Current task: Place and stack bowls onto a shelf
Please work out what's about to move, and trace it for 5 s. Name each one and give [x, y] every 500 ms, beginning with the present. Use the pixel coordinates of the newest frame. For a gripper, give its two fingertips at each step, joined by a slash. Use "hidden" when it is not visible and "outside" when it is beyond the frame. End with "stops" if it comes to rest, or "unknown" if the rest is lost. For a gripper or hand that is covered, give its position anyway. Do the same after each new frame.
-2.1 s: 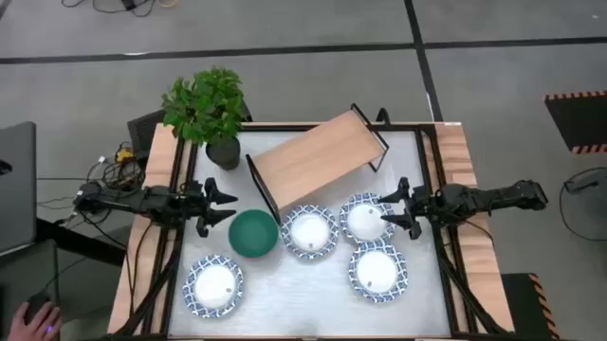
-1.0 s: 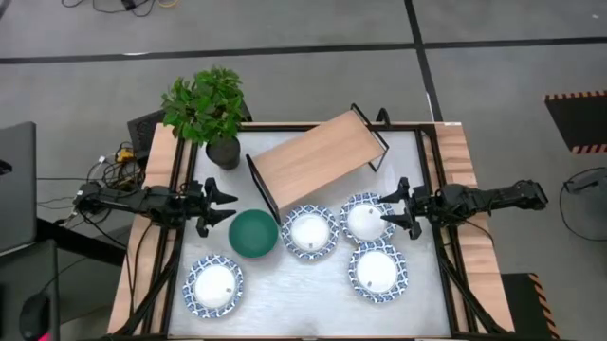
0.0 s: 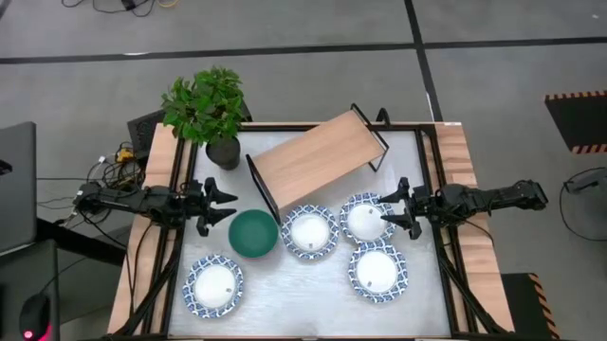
robot's left gripper: [238, 200]/[236, 211] [231, 181]/[230, 188] [230, 185]/[224, 190] [242, 215]/[246, 221] [245, 207]/[251, 216] [240, 207]/[246, 215] [236, 211]/[243, 220] [234, 209]/[242, 217] [236, 213]/[243, 222] [240, 218]/[240, 218] [249, 213]/[249, 213]
robot's right gripper: [381, 217]/[378, 201] [381, 217]/[378, 201] [380, 216]/[378, 200] [381, 217]/[378, 201] [381, 217]/[378, 201] [390, 203]/[383, 197] [421, 174]/[408, 168] [406, 175]/[400, 169] [400, 179]/[397, 173] stops

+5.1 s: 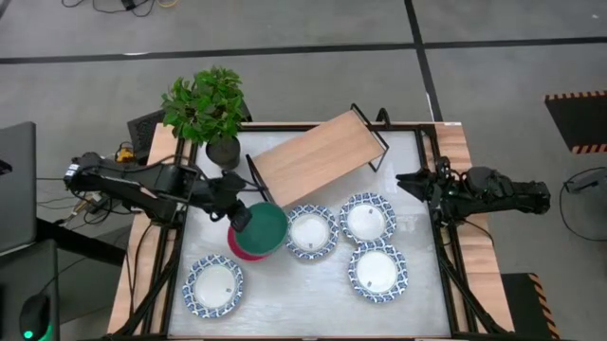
green bowl: [261, 228] [284, 187] [307, 172] [316, 167] [318, 166] [321, 166] stops
robot's left gripper: [251, 211]/[251, 211] [269, 173]/[269, 173] [291, 160]/[291, 160] [298, 155]/[298, 155] [299, 147]/[299, 147] [301, 146]/[308, 151] [296, 141]/[306, 147] [288, 144]/[296, 152] [255, 185]/[261, 196] [239, 190]/[247, 201] [227, 202]/[235, 213]
robot's right gripper: [397, 183]/[396, 176] [397, 183]/[395, 177] [396, 185]/[395, 178] [396, 185]/[395, 178] [396, 185]/[395, 178] [397, 181]/[396, 175] [375, 173]/[378, 164] [349, 184]/[349, 184] [339, 194]/[339, 194] [335, 184]/[335, 184] [335, 197]/[335, 195]

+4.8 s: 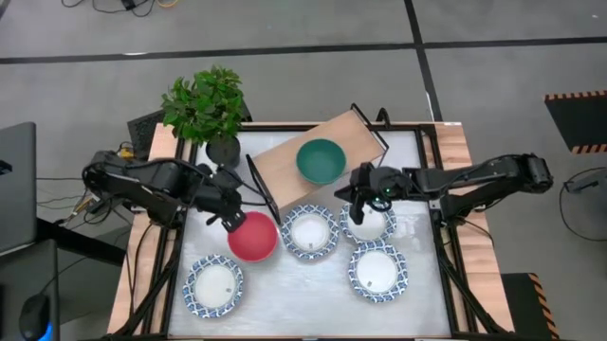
red bowl: [252, 236] [252, 236] [252, 236] [253, 238] [273, 213] [293, 177] [304, 164] [315, 151] [316, 153] stops
robot's left gripper: [231, 195]/[239, 206] [234, 212]/[240, 223] [237, 219]/[240, 225] [242, 221]/[243, 221] [260, 204]/[260, 204] [273, 150]/[273, 150] [287, 146]/[287, 146] [294, 149]/[294, 149] [296, 151]/[296, 151] [295, 151]/[296, 151] [296, 145]/[305, 146]

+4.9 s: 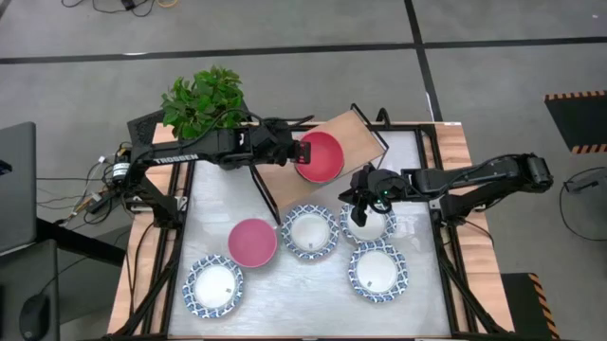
robot's left gripper: [296, 146]/[303, 147] [296, 141]/[306, 143] [307, 133]/[316, 137] [299, 140]/[307, 143] [298, 148]/[306, 150] [299, 176]/[303, 181] [253, 213]/[258, 222] [245, 222]/[250, 234] [242, 221]/[248, 231] [244, 227]/[244, 227] [249, 225]/[249, 226]

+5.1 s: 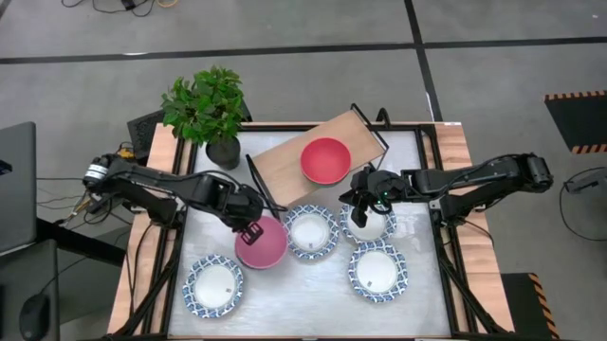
pink bowl: [261, 242] [288, 194] [307, 148] [318, 147] [322, 152] [325, 156] [323, 157] stops
robot's left gripper: [250, 224]/[250, 224] [268, 179]/[268, 179] [285, 144]/[285, 144] [295, 145]/[295, 145] [301, 149]/[301, 149] [302, 150]/[302, 150] [299, 146]/[305, 147] [294, 131]/[304, 133] [308, 137]/[308, 137] [304, 143]/[304, 143] [306, 169]/[307, 169]

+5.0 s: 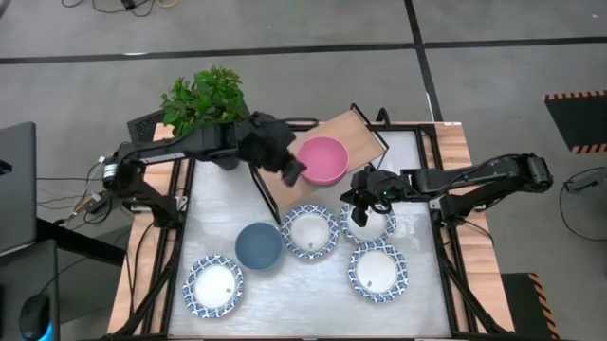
blue bowl: [259, 245] [259, 245] [259, 245] [260, 245] [264, 242] [268, 239] [280, 204] [302, 152] [316, 150] [319, 150] [322, 154]
robot's left gripper: [306, 169]/[307, 169] [261, 219]/[267, 228] [240, 225]/[252, 238] [236, 231]/[248, 240] [241, 237]/[242, 238] [251, 238]/[251, 238] [268, 197]/[268, 197] [285, 149]/[285, 149] [301, 147]/[301, 147] [302, 148]/[303, 148] [299, 142]/[306, 143]

